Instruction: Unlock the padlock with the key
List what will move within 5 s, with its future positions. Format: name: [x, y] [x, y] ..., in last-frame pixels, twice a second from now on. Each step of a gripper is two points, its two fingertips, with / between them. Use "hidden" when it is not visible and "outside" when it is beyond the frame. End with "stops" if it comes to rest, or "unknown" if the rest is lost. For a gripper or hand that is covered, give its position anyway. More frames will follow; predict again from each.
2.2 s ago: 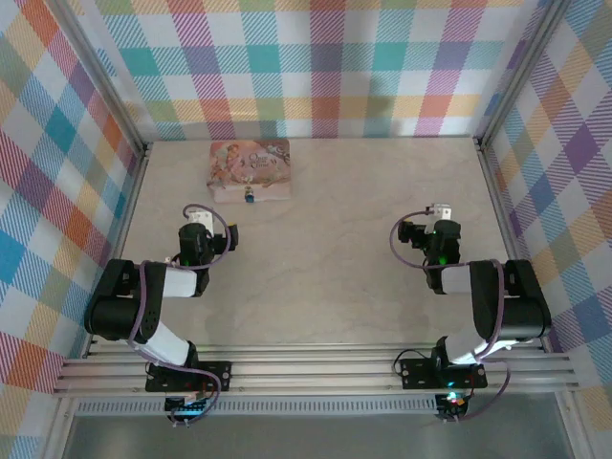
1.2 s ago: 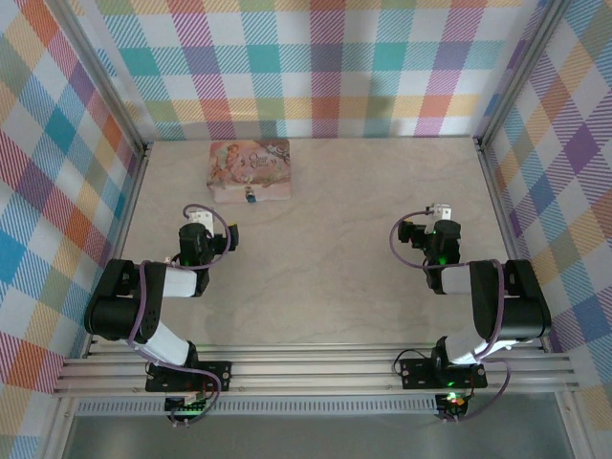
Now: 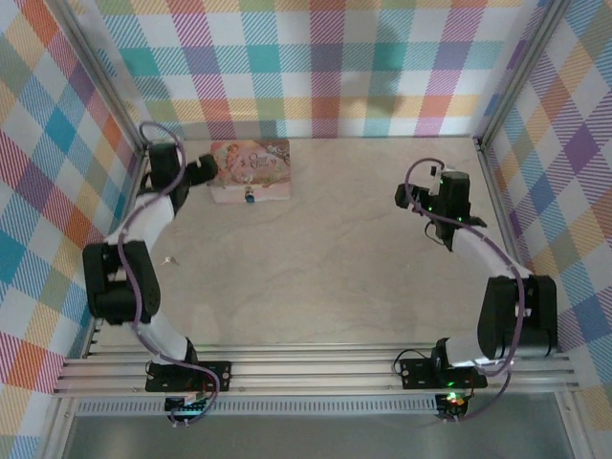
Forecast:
pink illustrated tin box: [250, 170] [266, 176] [291, 192] [310, 209] [321, 208] [348, 204] [368, 201] [365, 204] stops
small blue padlock: [250, 196] [272, 202] [305, 216] [332, 231] [337, 231] [352, 230] [362, 229] [358, 232] stops
robot's left gripper: [181, 172]/[209, 163] [217, 169]/[239, 167] [269, 189]/[291, 198] [264, 195]/[289, 199] [244, 243]/[263, 235] [270, 205]/[286, 198] [310, 189]/[326, 184] [296, 195]/[317, 191] [220, 211]/[244, 203] [165, 264]/[183, 250] [170, 264]/[182, 255]
robot's right gripper: [404, 190]/[434, 197] [391, 201]/[418, 213] [391, 199]/[418, 211] [360, 184]/[387, 194] [328, 172]/[349, 178] [355, 193]/[371, 200] [390, 201]/[407, 213] [384, 196]/[405, 211] [386, 197]/[410, 213] [329, 216]/[357, 222] [313, 218]/[341, 222]

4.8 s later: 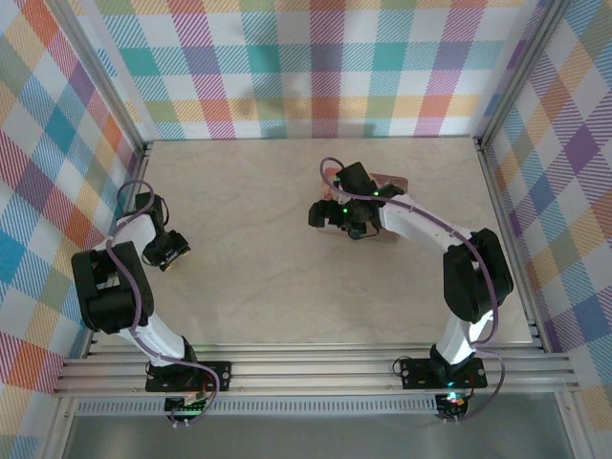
robot's left gripper: [170, 264]/[182, 255] [171, 264]/[181, 256] [176, 254]/[176, 254] [218, 240]/[218, 240] [261, 228]/[261, 228] [263, 237]/[263, 237] [261, 242]/[261, 242] [247, 235]/[261, 229] [254, 229]/[265, 233] [262, 238]/[267, 245] [256, 234]/[265, 244]
robot's right gripper: [315, 220]/[343, 225] [312, 216]/[340, 219] [313, 217]/[341, 220] [311, 232]/[325, 230] [274, 250]/[288, 231] [251, 253]/[262, 230] [252, 239]/[254, 236] [257, 238]/[257, 238] [256, 240]/[256, 240] [257, 249]/[257, 248] [257, 250]/[257, 250]

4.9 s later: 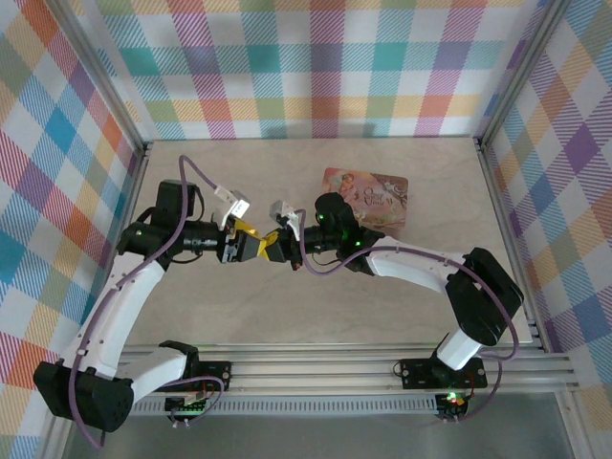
robot's left gripper: [257, 234]/[265, 243] [265, 239]/[267, 242] [264, 237]/[264, 237] [254, 229]/[254, 229] [254, 226]/[254, 226] [253, 224]/[253, 224] [250, 224]/[250, 224] [241, 228]/[255, 231] [252, 234]/[260, 243] [258, 238]/[264, 245] [265, 241]/[265, 241]
robot's right gripper: [257, 250]/[257, 250] [257, 251]/[257, 251] [259, 250]/[260, 247] [267, 259]/[275, 241] [250, 245]/[259, 223] [242, 242]/[248, 227] [243, 234]/[244, 234] [249, 245]/[249, 244] [257, 253]/[257, 253] stops

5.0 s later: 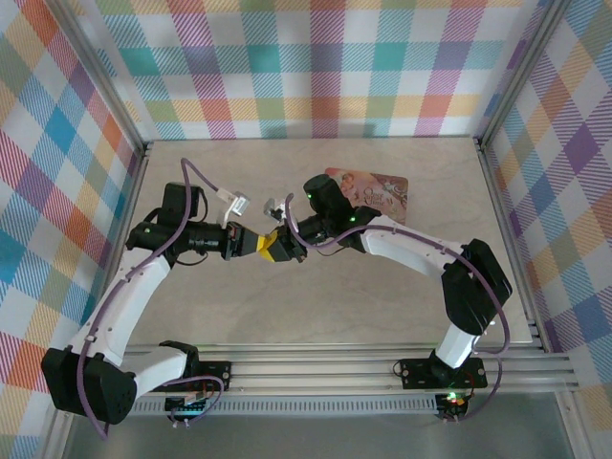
small silver keys on a ring: hidden [262, 233] [255, 229] [251, 238] [249, 239] [246, 241] [246, 240] [246, 239] [276, 239] [296, 246] [301, 251]
robot's left gripper: [265, 241]/[265, 241] [257, 233]/[258, 233] [252, 228]/[252, 228] [251, 233]/[251, 233] [250, 232]/[250, 232] [249, 234]/[249, 234] [247, 235]/[247, 235] [234, 233]/[245, 222] [243, 211]/[253, 215] [289, 235]/[293, 246] [299, 249]/[300, 250]
robot's right gripper: [261, 255]/[261, 253] [274, 260]/[280, 243] [258, 252]/[265, 235] [252, 239]/[255, 231] [249, 239]/[253, 229] [249, 243]/[252, 233] [251, 238]/[251, 238] [253, 238]/[254, 237] [289, 239]/[289, 239] [301, 248]/[301, 248] [305, 253]/[305, 253]

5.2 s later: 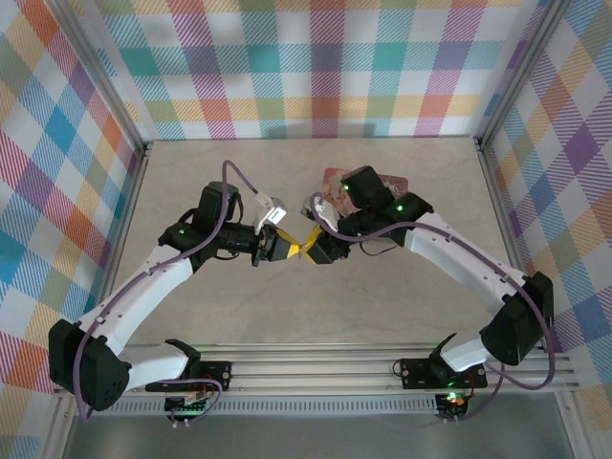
small silver keys on a ring: [300, 251] [303, 240] [305, 226] [306, 229] [308, 228] [311, 228] [312, 224] [314, 222] hidden [318, 225] hidden
robot's left gripper: [299, 248]/[299, 248] [300, 235]/[300, 235] [302, 225]/[302, 225] [304, 228]/[304, 228] [297, 228]/[303, 231] [285, 223]/[296, 234] [299, 216]/[309, 230] [309, 210]/[318, 226] [314, 216]/[315, 218] [314, 223]/[315, 224] [316, 221]/[316, 221]
robot's right gripper: [305, 254]/[308, 245] [318, 224]/[327, 220] [312, 217]/[317, 215] [307, 223]/[307, 223] [309, 221]/[309, 221] [317, 210]/[317, 210] [317, 214]/[317, 214] [315, 214]/[315, 214] [316, 214]/[316, 214] [313, 208]/[326, 209] [319, 207]/[328, 202]

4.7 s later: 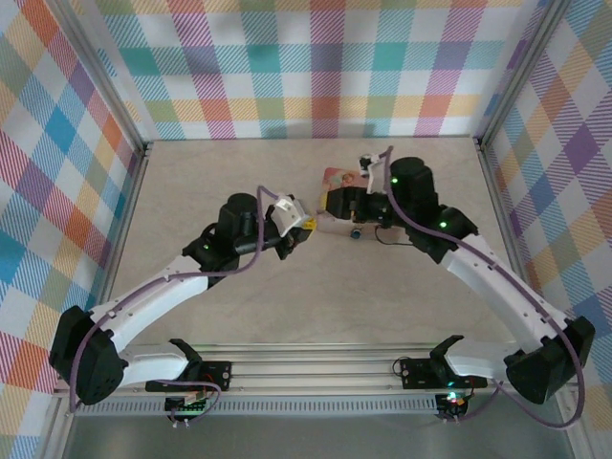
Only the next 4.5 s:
small silver keys on a ring: [318, 225] hidden hidden hidden [342, 225] [346, 234] stops
robot's left gripper: [313, 223]/[314, 224] [320, 225]/[320, 225] [321, 227]/[321, 227] [318, 216]/[321, 227] [284, 211]/[295, 217] [310, 234]/[317, 238] [336, 236]/[341, 240] [340, 232]/[342, 234] [331, 231]/[335, 234] [335, 233]/[337, 235]
robot's right gripper: [322, 200]/[334, 200] [317, 211]/[325, 205] [319, 217]/[320, 214] [321, 212]/[321, 212] [350, 215]/[350, 215] [347, 224]/[348, 224] [342, 227]/[342, 227] stops

